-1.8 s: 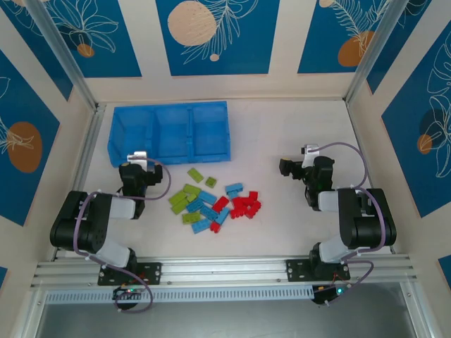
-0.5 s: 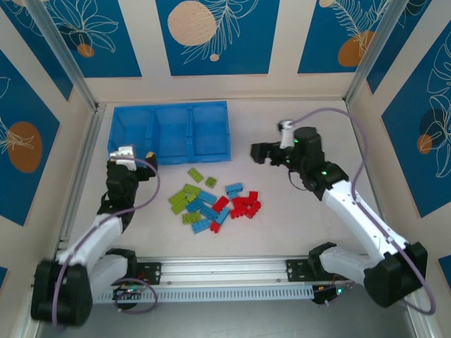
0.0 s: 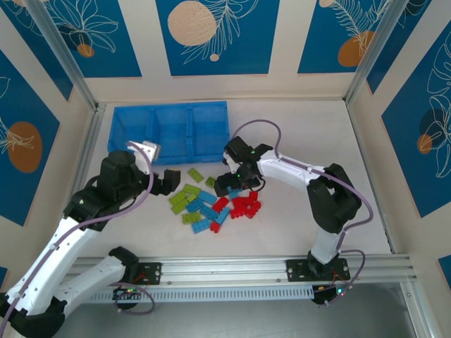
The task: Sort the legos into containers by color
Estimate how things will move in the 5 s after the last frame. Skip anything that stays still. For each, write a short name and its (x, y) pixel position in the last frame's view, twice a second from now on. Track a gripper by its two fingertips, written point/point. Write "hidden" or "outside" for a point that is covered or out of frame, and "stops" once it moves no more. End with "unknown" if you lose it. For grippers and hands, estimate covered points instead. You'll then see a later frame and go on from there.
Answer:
long blue brick: (234, 188) (234, 188) hidden hidden hidden hidden hidden (208, 146) (208, 146) hidden (208, 146)
robot's left gripper: (151, 162)/(177, 171) (160, 178)/(183, 191) (163, 179)/(185, 193) (163, 179)/(185, 194) (155, 176)/(179, 188) (151, 176)/(176, 187) (153, 182)/(176, 183) (183, 184)/(201, 178) (186, 180)/(204, 176) (190, 181)/(199, 179) (181, 183)/(198, 180)
robot's right gripper: (221, 193)/(243, 186) (221, 191)/(243, 183) (222, 192)/(240, 184) (223, 188)/(235, 181) (206, 144)/(220, 138) (200, 137)/(216, 131) (204, 138)/(223, 132) (230, 170)/(250, 165) (232, 173)/(253, 167) (230, 179)/(251, 173) (229, 180)/(250, 172)

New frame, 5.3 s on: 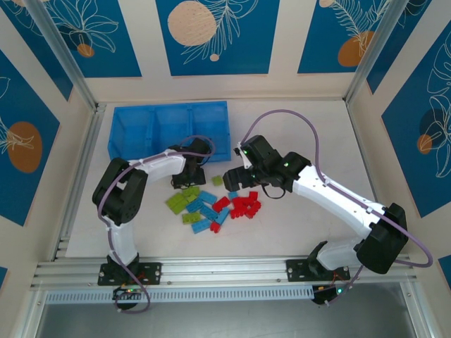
small green brick: (217, 181) hidden hidden hidden hidden hidden hidden hidden hidden (230, 180) hidden
small red brick: (253, 196) (253, 196) (253, 196) (253, 196) hidden hidden hidden hidden hidden (135, 141) hidden
robot's left gripper: (182, 185)/(198, 182) (186, 184)/(193, 182) (177, 157)/(184, 156) (169, 137)/(181, 134) (212, 159)/(225, 161) (240, 188)/(257, 195) (246, 192)/(258, 196) (248, 193)/(254, 195) (194, 130)/(201, 129) (132, 135)/(139, 131) (128, 135)/(139, 128)
robot's right gripper: (229, 181)/(250, 173) (227, 183)/(248, 175) (226, 181)/(248, 173) (229, 178)/(251, 171) (262, 171)/(283, 174) (282, 168)/(300, 177) (282, 171)/(301, 181) (280, 172)/(298, 182) (251, 180)/(267, 181) stops

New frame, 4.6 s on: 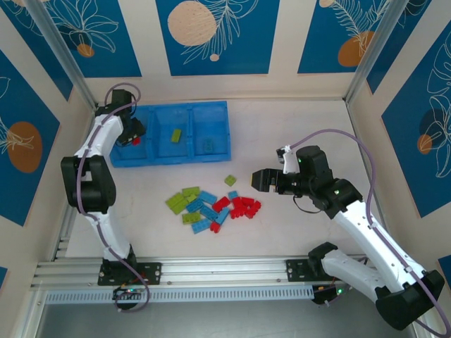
small green brick: (230, 180) hidden hidden (230, 180) hidden (173, 132) (175, 138) (178, 145) (180, 152) hidden hidden
small red brick: (135, 141) hidden hidden (128, 158) (128, 158) hidden hidden hidden hidden hidden hidden
robot's left gripper: (130, 140)/(139, 134) (137, 130)/(148, 125) (180, 171)/(195, 181) (172, 171)/(192, 190) (166, 166)/(188, 185) (145, 158)/(172, 170) (140, 156)/(168, 165) (168, 165)/(189, 177) (172, 166)/(191, 179) (179, 171)/(198, 185) (175, 172)/(196, 185)
robot's right gripper: (251, 179)/(268, 180) (242, 183)/(261, 183) (220, 181)/(240, 180) (224, 183)/(235, 181) (217, 174)/(225, 172) (174, 137)/(181, 135) (167, 138)/(179, 134) (231, 182)/(245, 178) (246, 213)/(266, 217) (248, 207)/(264, 212) (249, 208)/(257, 211)

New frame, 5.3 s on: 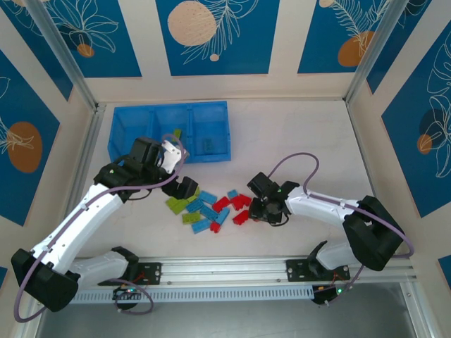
long red brick: (256, 213) hidden hidden hidden (210, 165) (193, 158) (168, 152) (141, 146) hidden hidden hidden
small blue brick: (232, 194) (232, 194) (232, 194) (231, 194) (231, 194) (231, 194) (231, 194) (231, 194) (231, 194) (231, 193) (227, 185)
robot's left gripper: (174, 172)/(195, 185) (173, 172)/(194, 185) (173, 172)/(194, 185) (180, 171)/(201, 177) (199, 165)/(214, 161) (202, 162)/(203, 162) (131, 125)/(135, 122) (121, 127)/(132, 119) (159, 146)/(175, 150) (163, 171)/(180, 179) (163, 172)/(180, 181)
robot's right gripper: (254, 215)/(264, 217) (253, 218)/(259, 218) (253, 213)/(267, 215) (248, 201)/(253, 200) (206, 174)/(211, 171) (202, 180)/(213, 171) (222, 172)/(237, 166) (235, 179)/(251, 176) (222, 191)/(236, 185) (227, 195)/(236, 191) (228, 188)/(234, 185)

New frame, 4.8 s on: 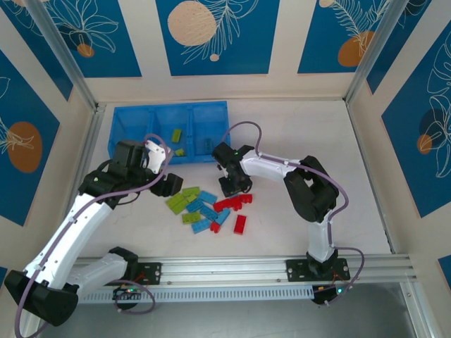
small blue brick: (231, 193) (221, 173) (210, 154) (206, 147) (206, 150) stops
long green brick: (175, 200) (175, 200) (175, 200) (175, 200) (175, 200) (175, 200) hidden hidden (168, 135) (166, 145) (164, 151)
robot's left gripper: (163, 173)/(180, 181) (161, 174)/(181, 184) (160, 174)/(181, 186) (156, 198)/(177, 195) (159, 208)/(181, 196) (163, 207)/(182, 197) (164, 207)/(172, 203) (168, 174)/(176, 171) (157, 130)/(174, 123) (160, 142)/(182, 139) (157, 180)/(181, 191)
robot's right gripper: (230, 193)/(236, 191) (214, 149)/(220, 147) (202, 138)/(213, 135) (214, 154)/(228, 148) (222, 175)/(237, 170) (221, 177)/(236, 171) (219, 179)/(234, 173) (219, 180)/(234, 173) (226, 177)/(245, 170) (242, 190)/(262, 189) (206, 203)/(222, 193)

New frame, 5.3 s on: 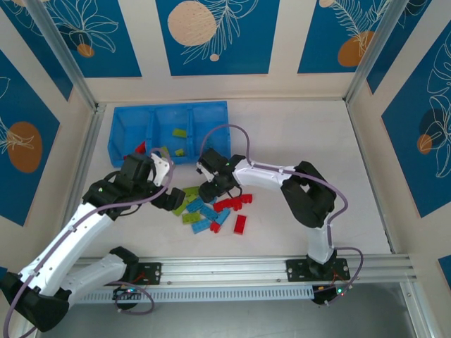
long blue brick: (207, 198) hidden (211, 185) (211, 134) (200, 141) stops
long green brick: (191, 192) (191, 192) (192, 190) (192, 190) (192, 190) hidden hidden hidden (175, 144) stops
robot's left gripper: (157, 182)/(180, 194) (157, 183)/(180, 194) (157, 182)/(180, 193) (155, 184)/(179, 194) (161, 189)/(186, 190) (178, 193)/(202, 188) (182, 193)/(195, 191) (169, 156)/(184, 153) (161, 125)/(181, 119) (145, 141)/(170, 138) (139, 175)/(166, 182)
robot's right gripper: (206, 197)/(217, 189) (206, 202)/(215, 196) (211, 191)/(217, 187) (208, 139)/(217, 137) (206, 144)/(221, 139) (224, 181)/(245, 172) (224, 184)/(245, 174) (222, 187)/(244, 176) (224, 189)/(246, 178) (199, 210)/(220, 194) (181, 214)/(201, 200)

